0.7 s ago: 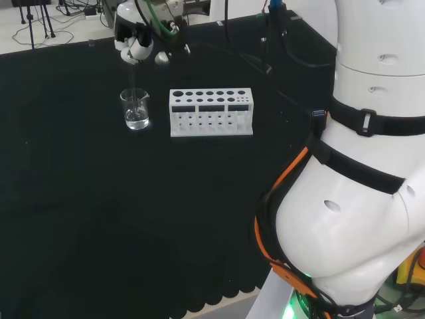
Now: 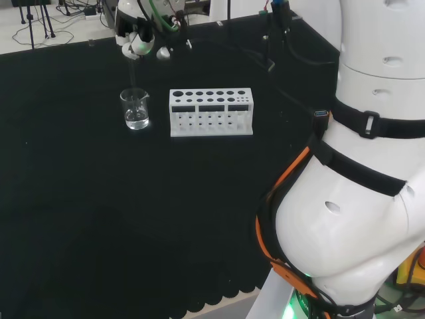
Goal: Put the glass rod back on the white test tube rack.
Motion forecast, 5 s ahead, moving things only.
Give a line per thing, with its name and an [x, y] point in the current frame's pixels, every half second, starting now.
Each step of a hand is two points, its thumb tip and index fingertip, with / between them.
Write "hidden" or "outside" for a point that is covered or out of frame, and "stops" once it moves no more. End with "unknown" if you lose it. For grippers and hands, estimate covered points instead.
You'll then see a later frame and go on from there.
clear glass rod: [133, 73] [150, 52] [166, 31] [183, 11] [195, 17] [207, 23] [211, 30] [213, 40] [214, 45] [212, 49] [209, 46]
white five-fingered robot hand: [137, 49]/[131, 54] outside outside outside outside [216, 0]/[210, 3] [218, 5]/[211, 9] [220, 14]/[214, 18] [221, 20]/[215, 24] [219, 24]/[213, 29] [216, 21]/[209, 26]

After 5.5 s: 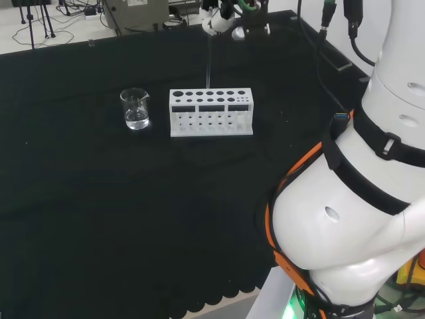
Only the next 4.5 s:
clear glass rod: [209, 50] [212, 56] [213, 62] [211, 69] [211, 75] [211, 78] [211, 79] stops
white five-fingered robot hand: [216, 25]/[210, 31] [220, 31]/[213, 35] [221, 36]/[214, 41] [218, 44]/[211, 49] [218, 50]/[211, 55] [218, 52]/[211, 58] [217, 54]/[211, 59] [220, 54]/[214, 60] [224, 54]/[218, 60] [227, 54]/[221, 60]

